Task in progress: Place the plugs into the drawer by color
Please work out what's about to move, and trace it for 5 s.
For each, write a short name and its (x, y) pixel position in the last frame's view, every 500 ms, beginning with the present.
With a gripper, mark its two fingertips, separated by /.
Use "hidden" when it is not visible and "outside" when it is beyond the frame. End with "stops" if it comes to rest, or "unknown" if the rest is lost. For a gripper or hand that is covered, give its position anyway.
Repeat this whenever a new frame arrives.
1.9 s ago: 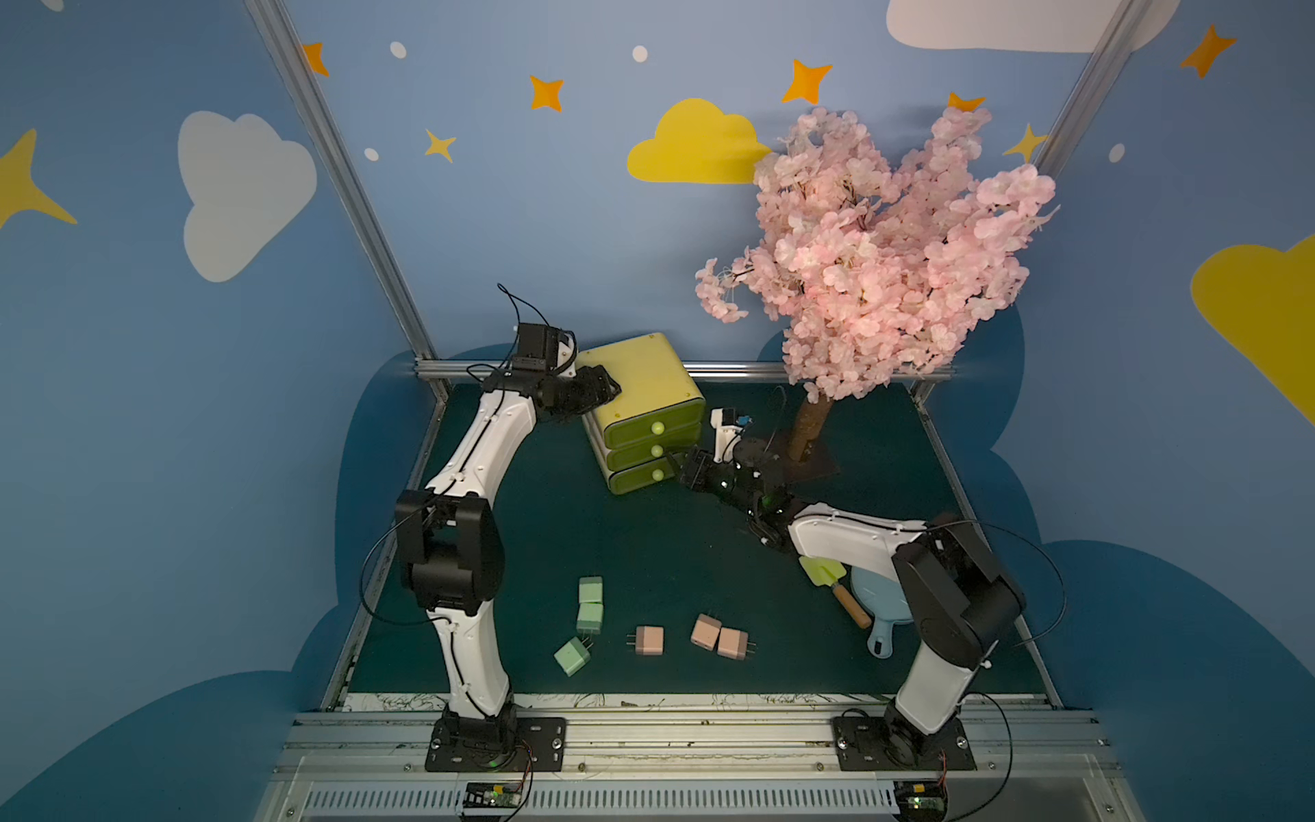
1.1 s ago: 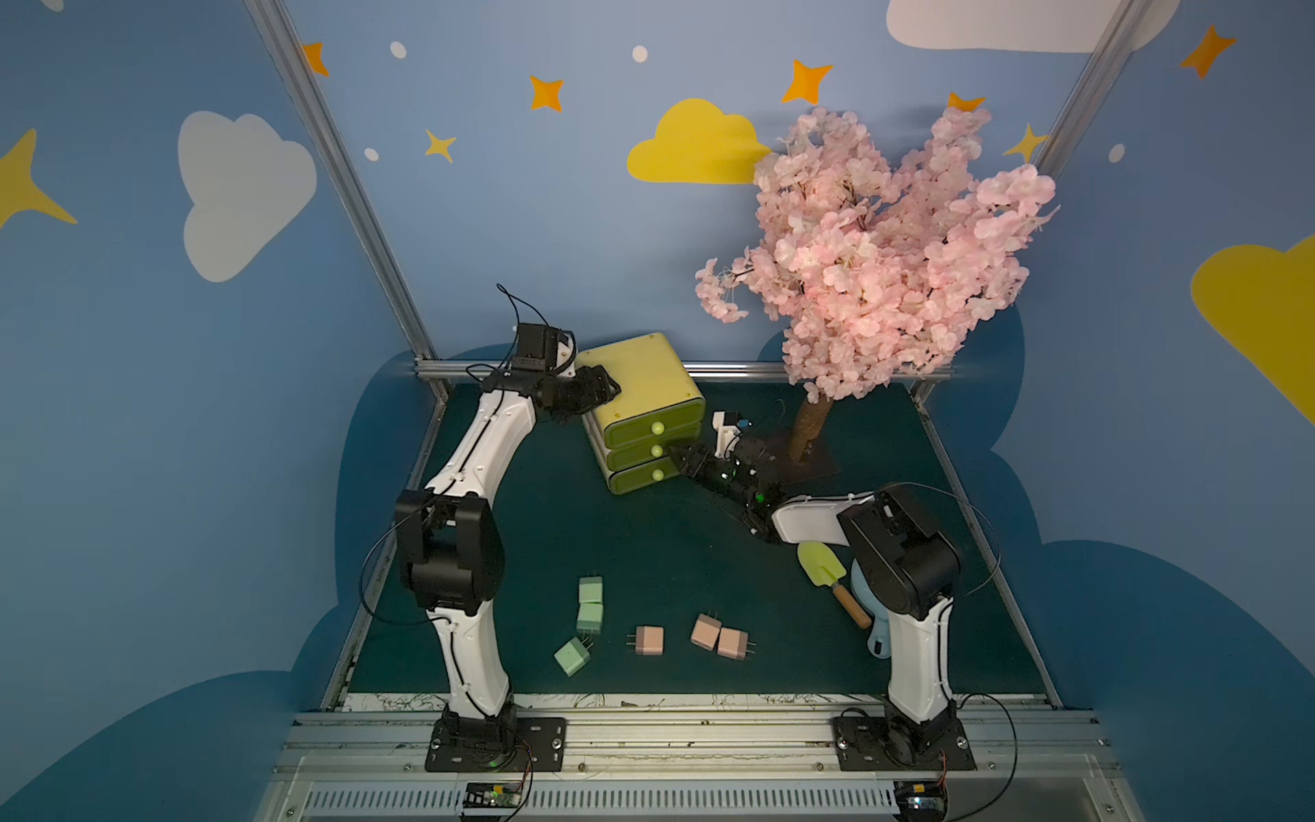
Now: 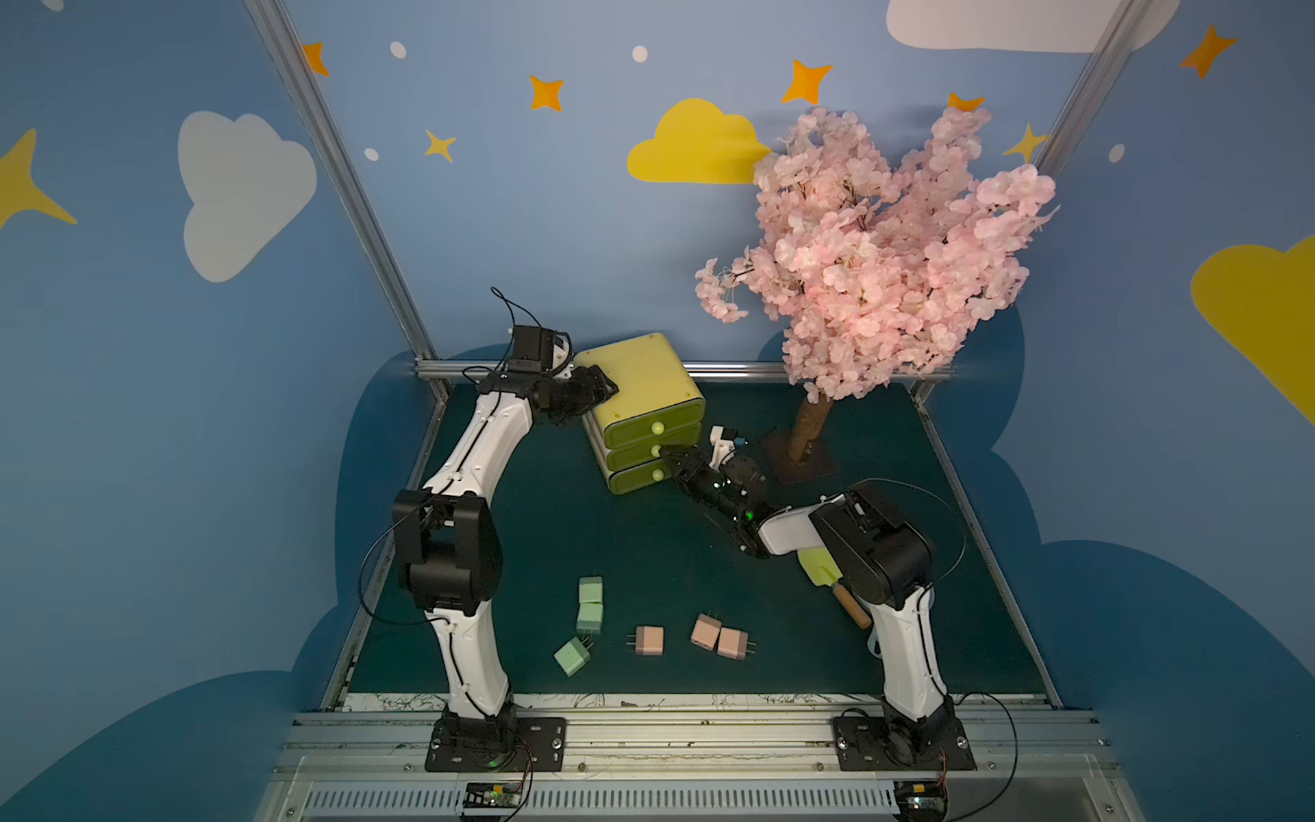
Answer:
green drawer: (645, 421) (645, 421) (645, 421) (646, 424) (648, 429) (649, 434) (655, 449) (660, 463) stops
right gripper: (660, 456)/(668, 444) (656, 455)/(665, 444) (653, 453)/(661, 445) (655, 455)/(661, 449) (657, 460)/(663, 454) (660, 464)/(666, 458) (666, 482)/(672, 476) (673, 500)/(679, 494) (674, 508)/(683, 499) (634, 552)/(648, 540) (595, 594)/(611, 580)

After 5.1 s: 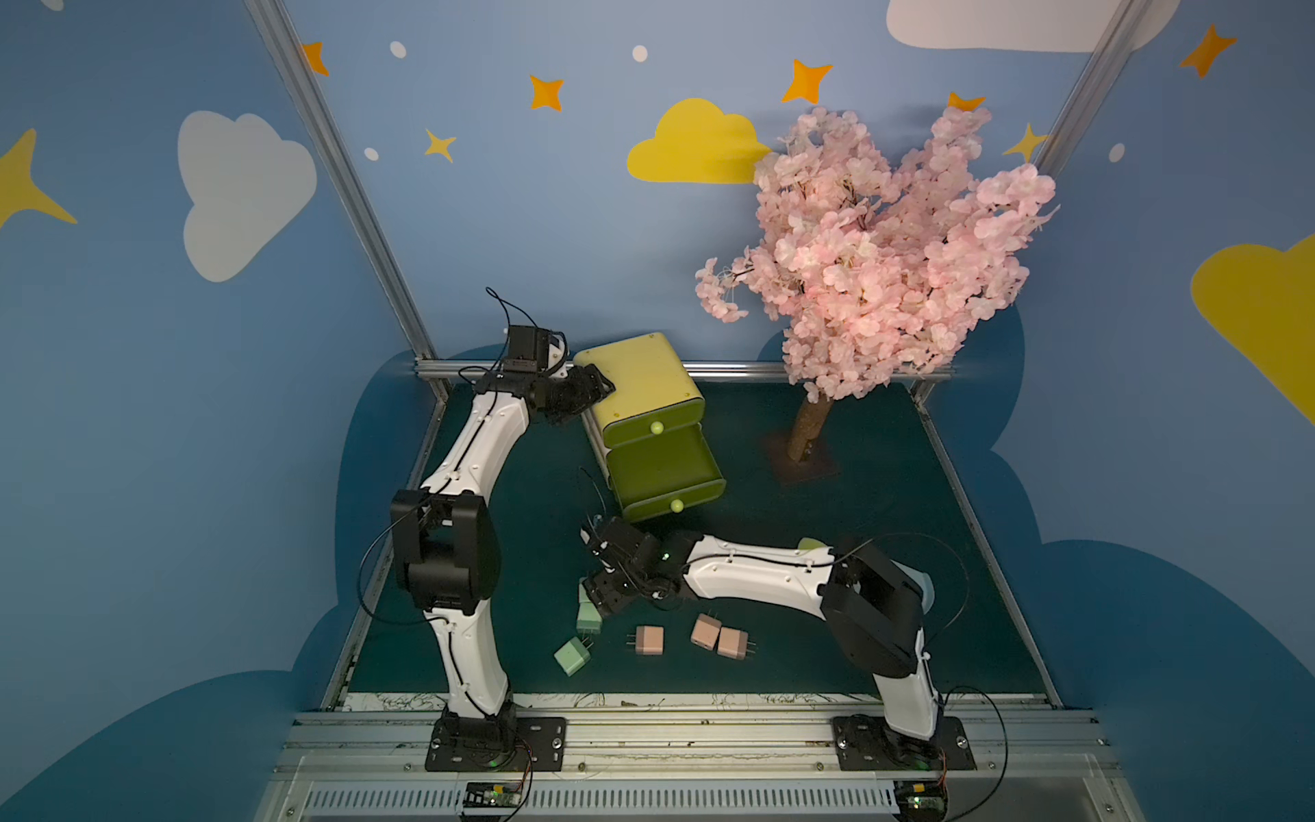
green plug: (590, 590) hidden hidden hidden hidden hidden hidden hidden hidden (647, 485) (647, 485)
right gripper: (588, 602)/(604, 588) (580, 598)/(604, 590) (578, 595)/(604, 590) (577, 591)/(603, 590) (577, 586)/(602, 586) (600, 541)/(625, 540) (630, 493)/(654, 489) (633, 497)/(655, 492) (623, 535)/(643, 535) (612, 573)/(631, 579) (603, 598)/(622, 608)

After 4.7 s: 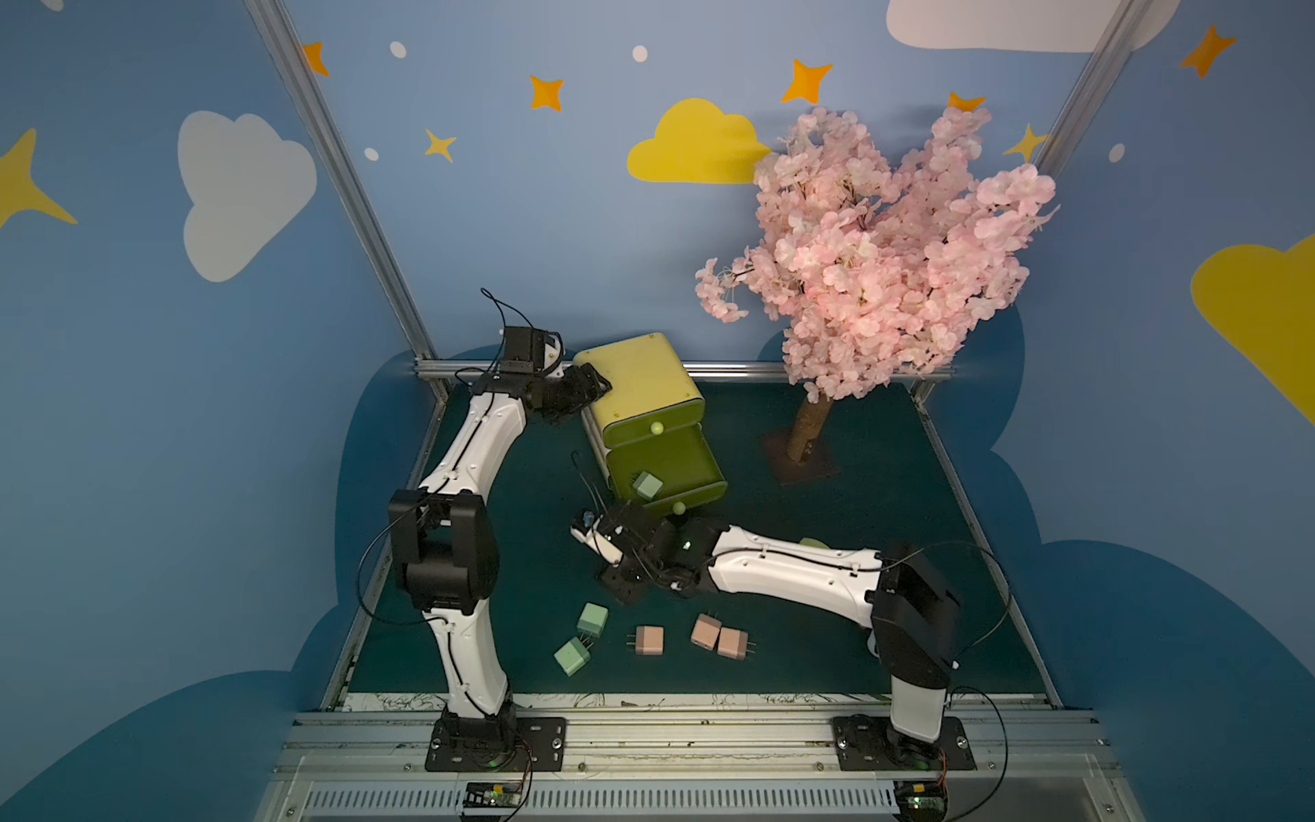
right gripper: (608, 588)/(627, 596) (599, 605)/(619, 615) (590, 623)/(612, 635) (596, 605)/(619, 617) (587, 593)/(615, 602) (586, 590)/(619, 592) (586, 594)/(619, 595) (586, 597)/(620, 597) (586, 600)/(617, 598) (586, 602)/(612, 596) (596, 577)/(621, 571)

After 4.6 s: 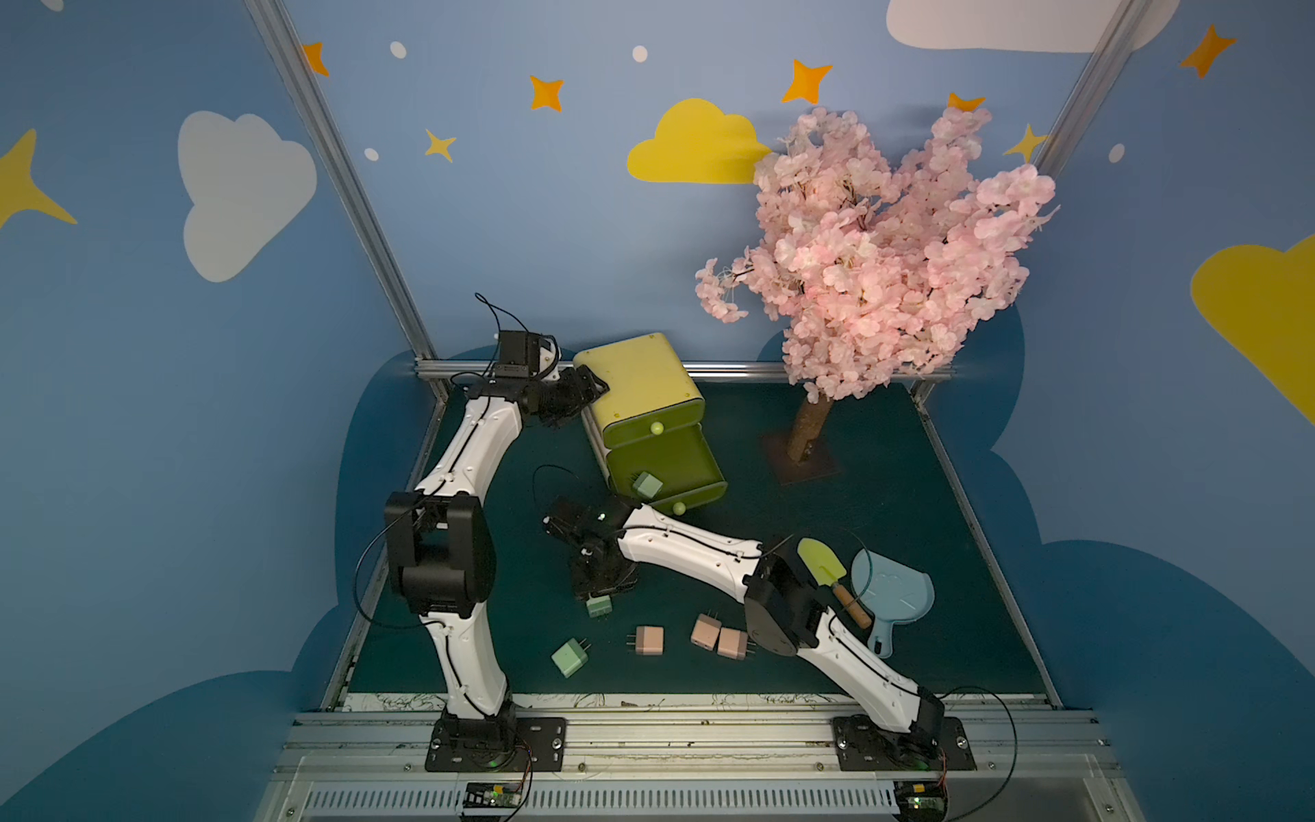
green plug: (598, 602) hidden hidden hidden hidden hidden hidden hidden hidden hidden (688, 481)
right gripper: (586, 602)/(610, 596) (599, 571)/(623, 564) (612, 539)/(637, 533) (626, 511)/(650, 504) (641, 496)/(664, 488) (656, 481)/(679, 471) (662, 475)/(685, 465) (666, 480)/(689, 470) (669, 486)/(692, 476) (666, 486)/(692, 475) (655, 508)/(682, 503)

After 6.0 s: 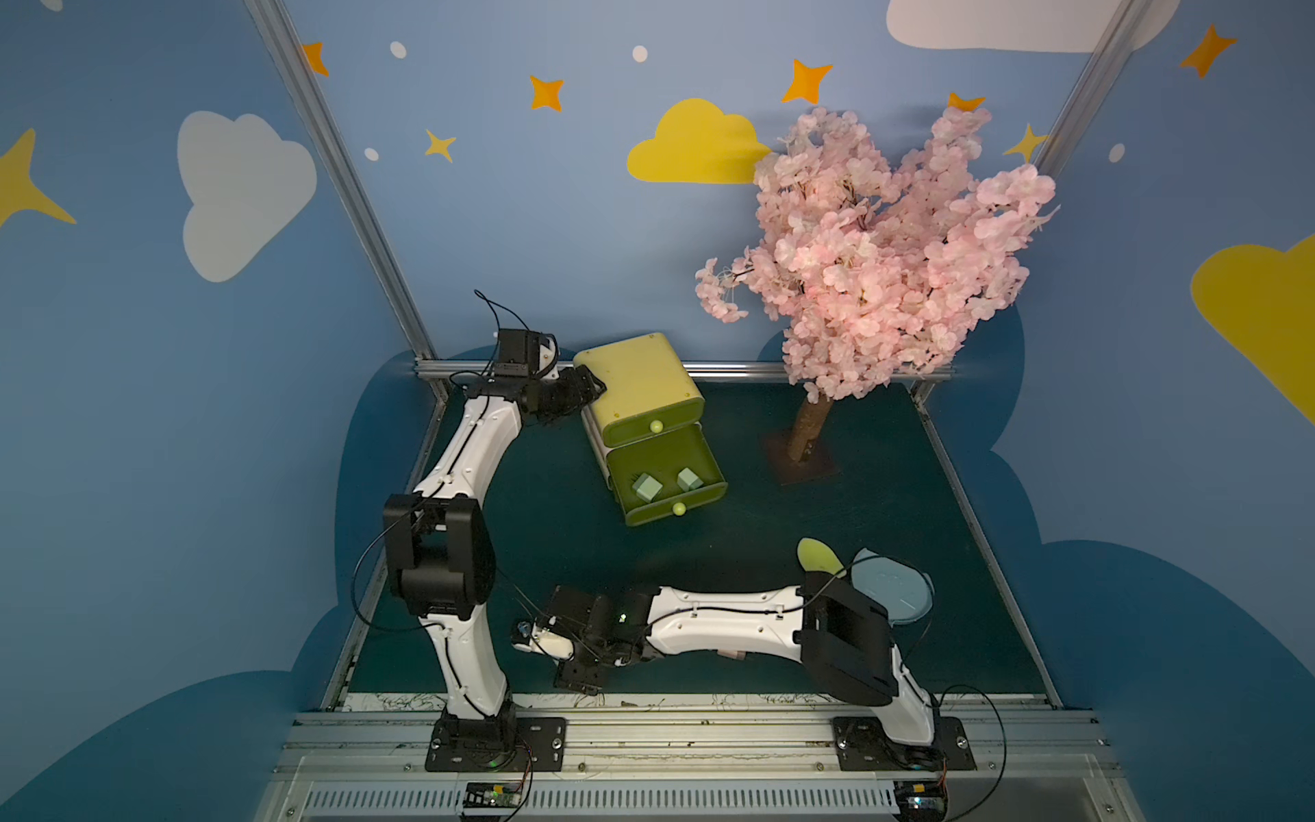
right gripper: (565, 662)/(592, 674) (561, 647)/(586, 662) (572, 629)/(596, 642) (582, 614)/(604, 626) (583, 612)/(606, 625) (585, 614)/(608, 626) (616, 570)/(638, 573) (651, 517)/(672, 508) (664, 479)/(684, 466) stops

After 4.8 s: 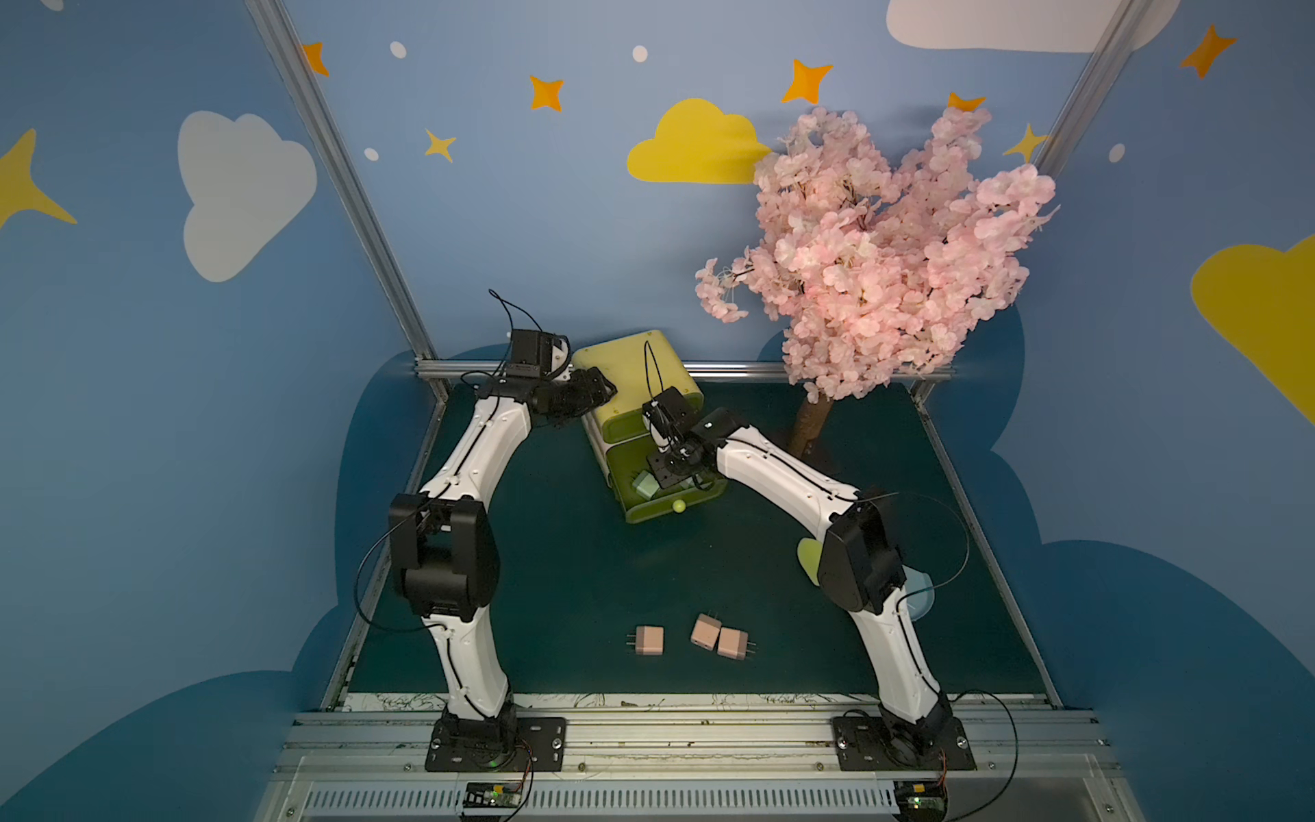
green drawer: (666, 471) (666, 469) (666, 469) (666, 469) (666, 469) (666, 469) (660, 452) (652, 436) (648, 426) (645, 420) (643, 415)
green plug: (647, 485) (647, 483) (647, 483) (647, 483) (647, 483) (647, 483) (643, 469) (636, 454) hidden hidden hidden
left gripper: (616, 393)/(610, 384) (616, 393)/(610, 384) (616, 393)/(610, 384) (610, 378)/(604, 370) (604, 366)/(598, 358) stops
right gripper: (657, 477)/(680, 464) (655, 477)/(680, 462) (671, 498)/(686, 489) (682, 547)/(690, 540) (676, 536)/(684, 530) (672, 532)/(680, 526) (660, 506)/(668, 499) (648, 488)/(656, 482) (648, 484)/(656, 478) (655, 489)/(664, 483) (662, 493)/(670, 487)

